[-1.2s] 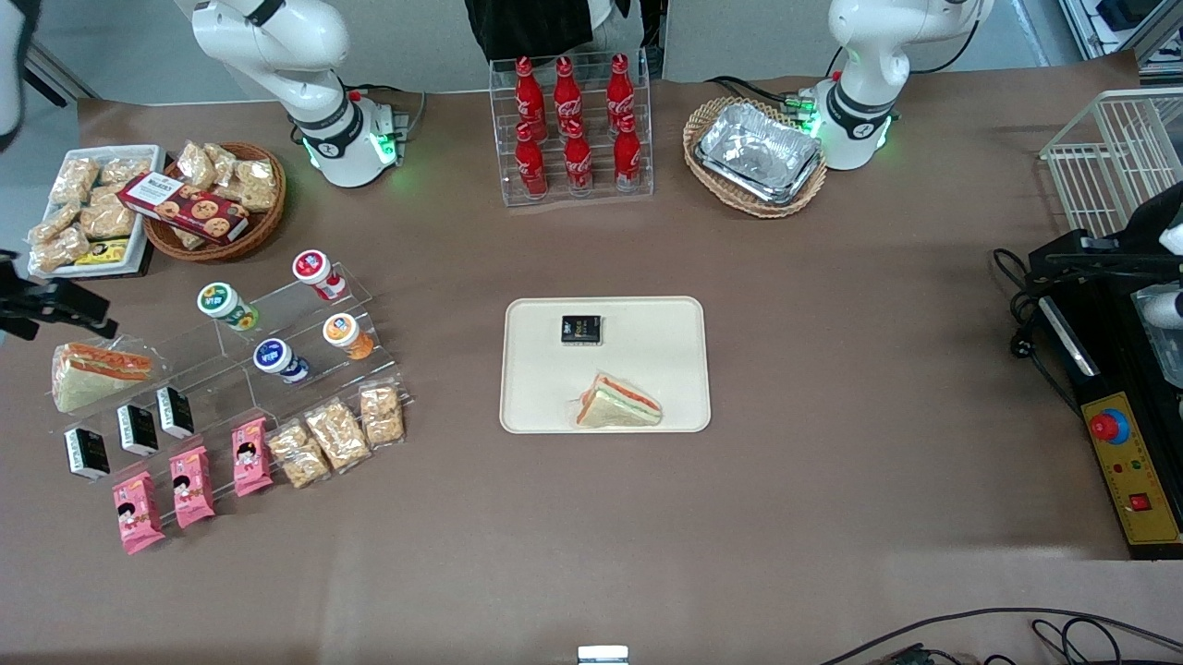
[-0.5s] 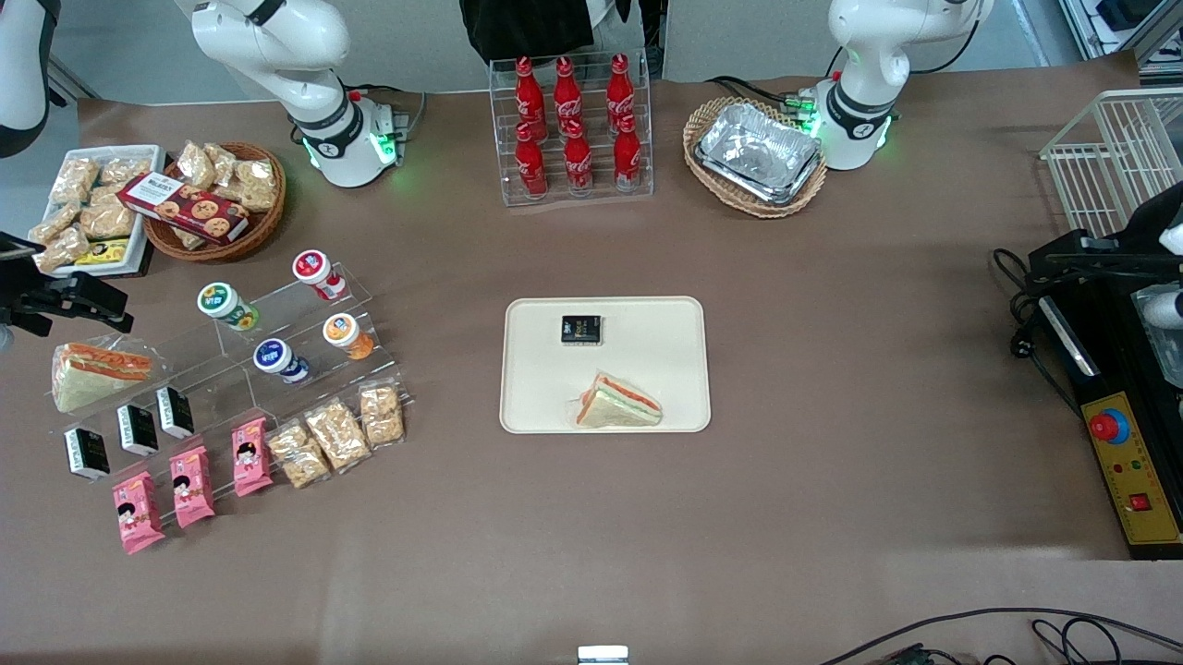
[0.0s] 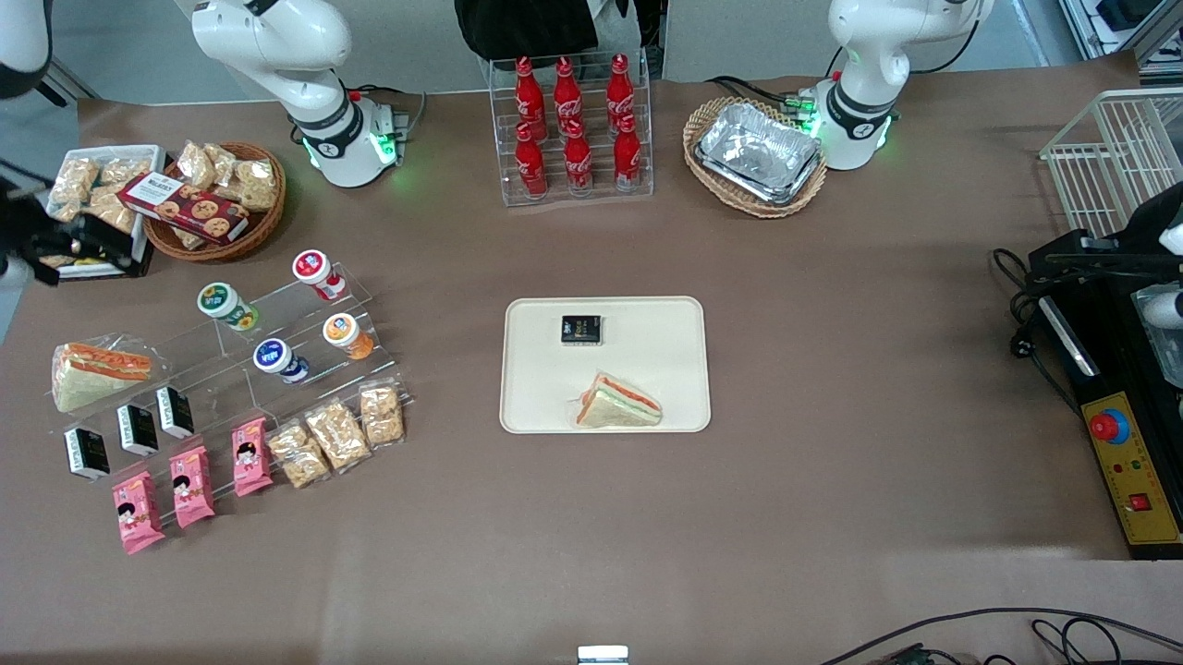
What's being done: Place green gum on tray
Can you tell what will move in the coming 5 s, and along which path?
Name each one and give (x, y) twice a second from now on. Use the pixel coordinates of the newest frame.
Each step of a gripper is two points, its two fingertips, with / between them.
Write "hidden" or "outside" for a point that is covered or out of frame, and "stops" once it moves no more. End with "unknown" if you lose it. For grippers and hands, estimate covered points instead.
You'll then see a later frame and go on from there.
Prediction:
green-lidded gum bottle: (227, 307) (227, 307) (227, 307) (227, 307) (227, 307) (227, 307) (226, 310) (176, 295) (221, 262) (368, 275) (494, 309)
gripper: (63, 279)/(135, 271) (80, 220)/(143, 208) (93, 233)/(155, 222) (133, 267)/(193, 257) (171, 299)/(226, 289) (202, 302)/(252, 293) (211, 307)/(243, 302) (165, 303)/(201, 298) (173, 245)/(215, 244) (379, 249)/(416, 255) (485, 296)/(516, 301)

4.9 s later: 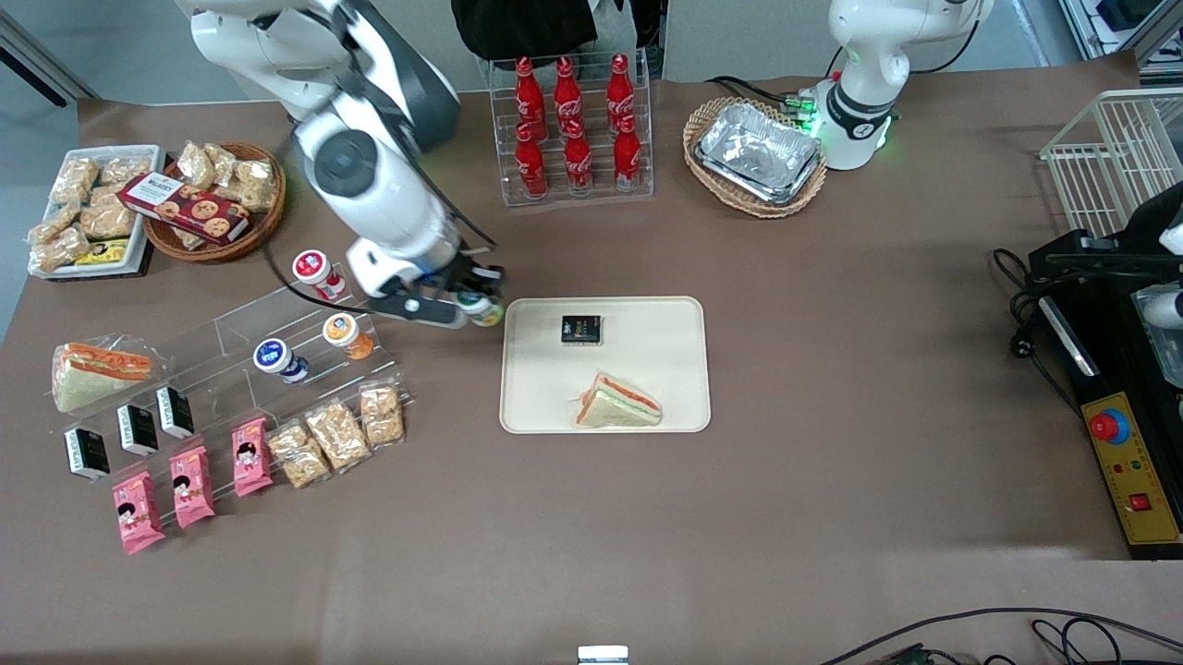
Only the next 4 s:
green-lidded gum bottle: (479, 308) (521, 314) (532, 322) stops
gripper: (465, 293)/(497, 298) (512, 305)/(542, 309) (524, 314)/(552, 316) (522, 321)/(551, 323) (512, 323)/(557, 326) (469, 333)/(521, 336) (327, 346)/(392, 347) (174, 355)/(243, 352) (51, 329)/(127, 323)

